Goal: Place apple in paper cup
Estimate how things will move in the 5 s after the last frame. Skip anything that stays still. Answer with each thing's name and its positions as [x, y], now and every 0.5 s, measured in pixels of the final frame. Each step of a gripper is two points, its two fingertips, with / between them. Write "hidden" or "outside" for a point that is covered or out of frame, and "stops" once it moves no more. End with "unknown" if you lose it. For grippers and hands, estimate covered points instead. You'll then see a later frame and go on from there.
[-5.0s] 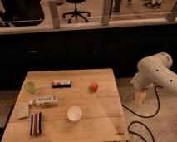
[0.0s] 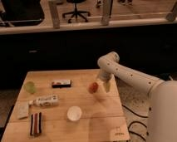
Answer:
robot's right gripper: [105, 91]/[95, 78] [103, 91]/[92, 79] [102, 91]/[91, 79] [100, 90]/[90, 80] [98, 89]/[90, 81] [97, 88]/[90, 81] [95, 83]/[93, 82] [96, 81]/[94, 80] [96, 80]/[95, 78] [96, 80]/[94, 79] [95, 82]/[94, 81]

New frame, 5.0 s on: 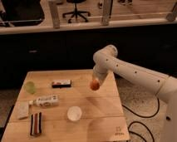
red apple: [95, 85] [93, 88] [91, 90] [89, 93] [87, 96] [85, 98] [83, 101] [81, 104] [79, 107] [77, 109] [75, 112]
white paper cup: [74, 114] [74, 115] [73, 116] [72, 117] [71, 118] [70, 119] [69, 119] [68, 120] [67, 121] [66, 122] [66, 123]
robot's right gripper: [95, 82]/[94, 81] [95, 84]/[93, 84] [93, 87]/[92, 86] [91, 89]/[89, 88] [88, 92]/[87, 91] [86, 95]/[84, 94] [83, 97]/[81, 96] [81, 99]/[80, 99] [79, 102]/[77, 102] [76, 105]/[73, 105] [74, 108]/[70, 108]

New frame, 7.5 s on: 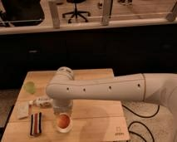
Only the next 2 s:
red apple: [63, 121] [65, 125] stops

